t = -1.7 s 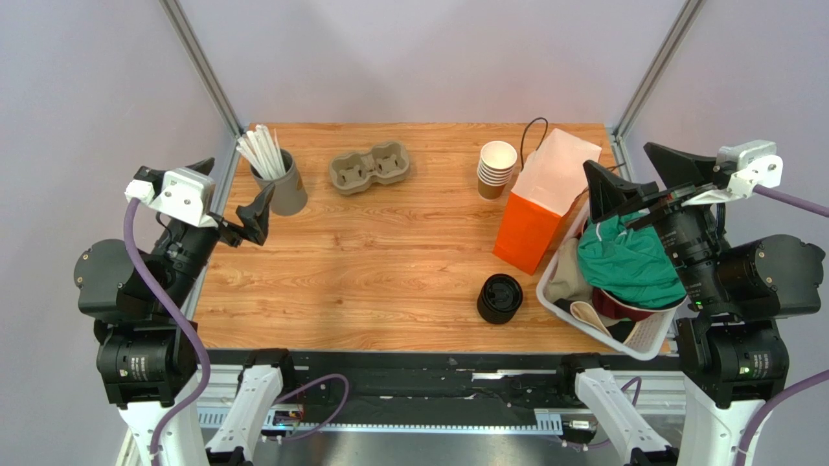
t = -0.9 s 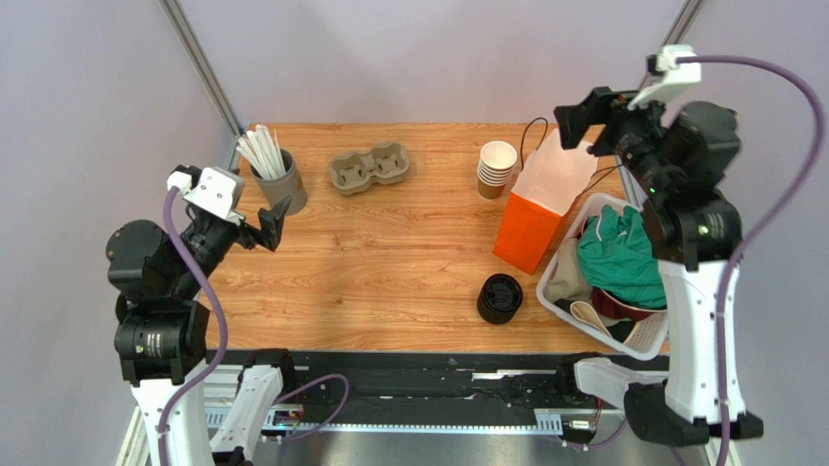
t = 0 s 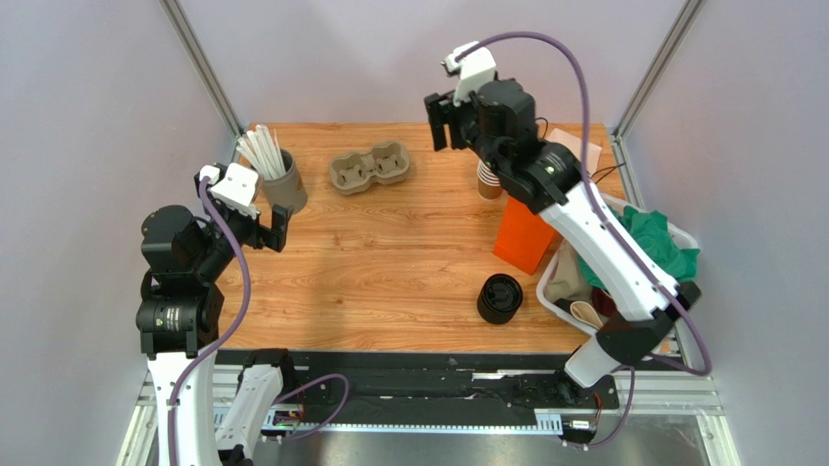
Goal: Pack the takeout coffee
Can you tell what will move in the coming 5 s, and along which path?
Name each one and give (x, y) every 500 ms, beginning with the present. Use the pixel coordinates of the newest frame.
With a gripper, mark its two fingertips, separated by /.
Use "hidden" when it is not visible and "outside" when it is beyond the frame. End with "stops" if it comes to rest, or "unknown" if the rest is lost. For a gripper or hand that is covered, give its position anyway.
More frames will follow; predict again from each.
robot's left gripper: (247, 185)/(291, 204) (233, 213)/(278, 226) (223, 217)/(268, 226) (227, 219)/(272, 229) (229, 221)/(273, 231) stops
robot's right gripper: (433, 119)/(467, 105) (369, 140)/(395, 128) (356, 161)/(378, 153) (359, 172)/(380, 164) (359, 168)/(378, 161) (365, 166)/(376, 162) (367, 164)/(375, 160) (364, 154)/(376, 149) (362, 154)/(375, 148) (359, 155)/(376, 147) (365, 159)/(372, 155)

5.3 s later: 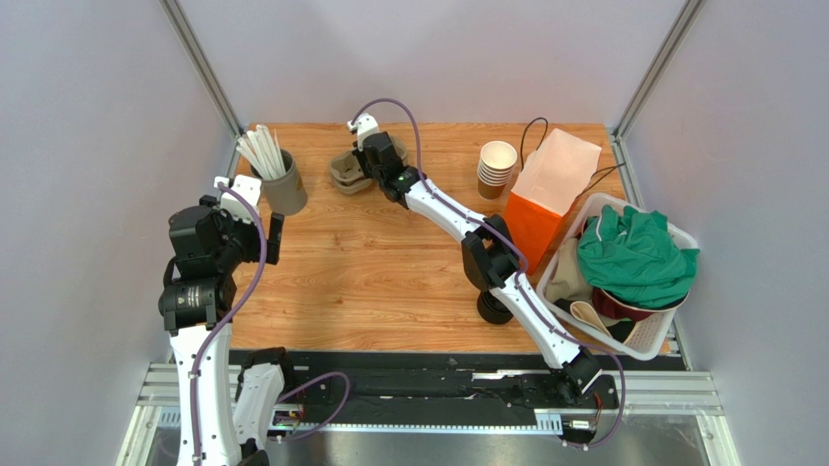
robot's right gripper: (367, 157)/(369, 156) (367, 155)/(370, 154) (364, 151)/(367, 149) (366, 155)/(368, 154) (364, 155)/(366, 154) (351, 159)/(353, 158) (350, 161)/(355, 158) (350, 164)/(358, 160) (344, 175)/(363, 164) stops

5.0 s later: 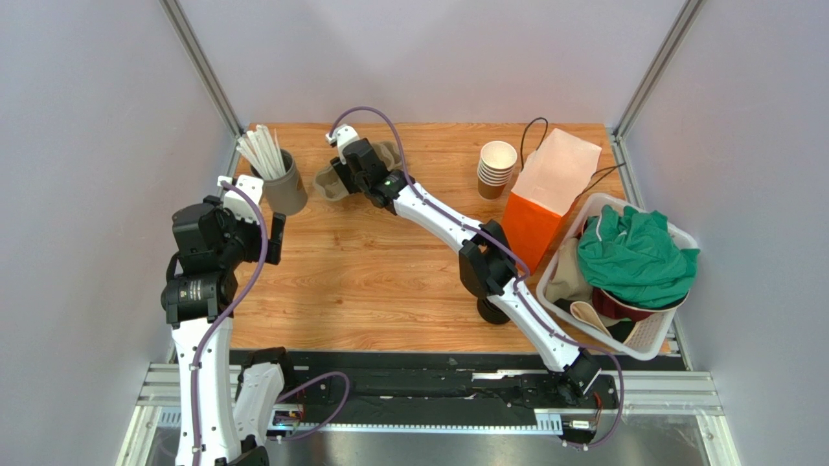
brown pulp cup carrier: (358, 171) (359, 171) (365, 141) (467, 106) (623, 109) (684, 148) (677, 153) (654, 144) (604, 129) (530, 126) (469, 132)
orange paper bag: (545, 202) (545, 202) (545, 202) (545, 202) (545, 202) (545, 202) (543, 201) (533, 198) (484, 203) (438, 209) (420, 215)
robot's left gripper: (238, 224)/(280, 234) (238, 224)/(279, 234) (239, 224)/(280, 234) (272, 191)/(307, 213) (397, 148)/(417, 185) (489, 128)/(507, 161) (523, 136)/(538, 162) (531, 148)/(531, 148) (489, 144)/(489, 144) (430, 153)/(430, 153) (393, 165)/(393, 165)
robot's right gripper: (350, 176)/(362, 169) (353, 175)/(360, 171) (357, 151)/(364, 147) (435, 92)/(444, 88) (623, 113)/(636, 113) (667, 149)/(681, 151) (672, 155)/(685, 157) (643, 145)/(658, 146) (596, 131)/(610, 128) (526, 121)/(537, 116) (464, 140)/(472, 135)

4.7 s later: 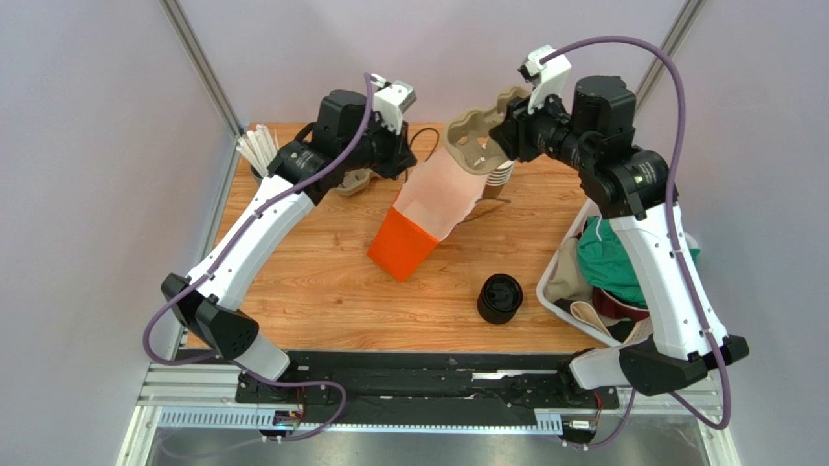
brown pulp cup carrier: (497, 129) (453, 134) (426, 147) (414, 170) (409, 192) (408, 199) (406, 201) (403, 204) (402, 210) stops
orange paper bag: (427, 212) (416, 216) (412, 217) (412, 217) (412, 217) (411, 217) stops
robot's left gripper: (415, 159)/(415, 159) (393, 166)/(398, 168) (370, 151)/(389, 157) (373, 145)/(390, 152) (375, 146)/(385, 150) (374, 148)/(379, 149) stops
robot's right gripper: (494, 131)/(504, 125) (441, 144)/(449, 138) (431, 143)/(439, 136) (420, 165)/(427, 157) (418, 181)/(424, 172) (415, 186)/(420, 176) (410, 189)/(414, 181) (407, 190)/(411, 182) (405, 195)/(408, 187) stops

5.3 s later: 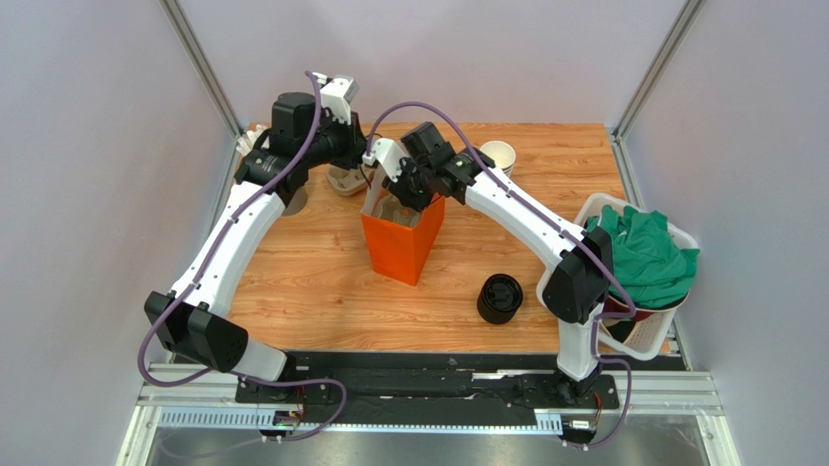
brown pulp cup carrier: (400, 215) (403, 219) (404, 221) (404, 223) (403, 225) (402, 228) (402, 232) stops
robot's left gripper: (375, 149)/(375, 149) (372, 149)/(372, 149) (365, 147)/(365, 147) (355, 145)/(355, 145) (351, 145)/(351, 145) (345, 144)/(345, 144) (345, 144)/(345, 144) (344, 144)/(344, 144) (345, 144)/(345, 144) (348, 145)/(348, 145) (353, 147)/(353, 147)
robot's right gripper: (404, 204)/(407, 197) (406, 209)/(409, 202) (407, 213)/(410, 207) (407, 213)/(410, 207) (407, 218)/(410, 212) (408, 220)/(411, 214) (409, 224)/(412, 219) (411, 232)/(415, 225) (407, 235)/(416, 217) (400, 214)/(414, 187) (412, 151)/(436, 115)

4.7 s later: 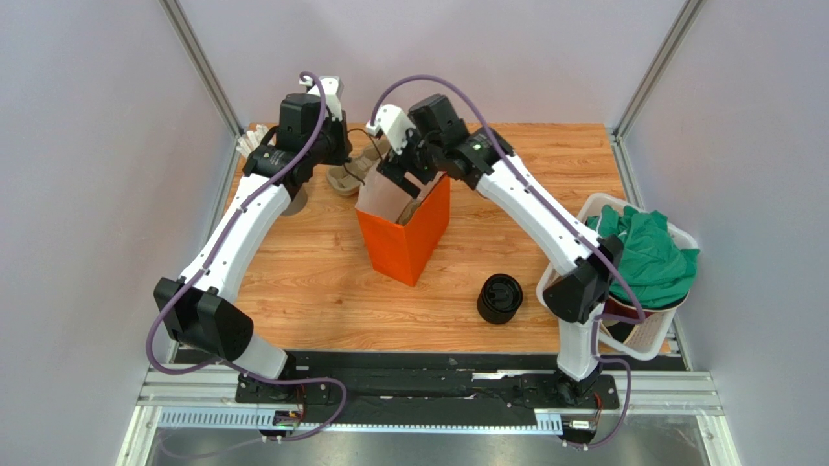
brown pulp cup carrier: (404, 238) (405, 238) (405, 238) (408, 241) (411, 245) (395, 226) (392, 217) (388, 217) (363, 233) (326, 252) (290, 259)
orange paper bag: (404, 214) (405, 214) (405, 214) (405, 213) (406, 216) (394, 206) (399, 219) (400, 226) (370, 227) (324, 233) (284, 241)
robot's left gripper: (350, 146)/(350, 146) (354, 147)/(354, 147) (354, 147)/(354, 147) (357, 144)/(357, 144) (363, 115)/(363, 115) (368, 136)/(368, 136) (382, 145)/(382, 145) (382, 172)/(382, 172) (347, 155)/(347, 155) (276, 170)/(276, 170) (226, 177)/(226, 177)
robot's right gripper: (401, 184)/(419, 153) (430, 158)/(451, 119) (456, 193)/(465, 163) (456, 181)/(456, 181) (456, 174)/(456, 174) (454, 211)/(454, 211) (453, 269)/(453, 269) (458, 295)/(458, 295) (433, 232)/(433, 232) (386, 214)/(386, 214) (333, 209)/(333, 209)

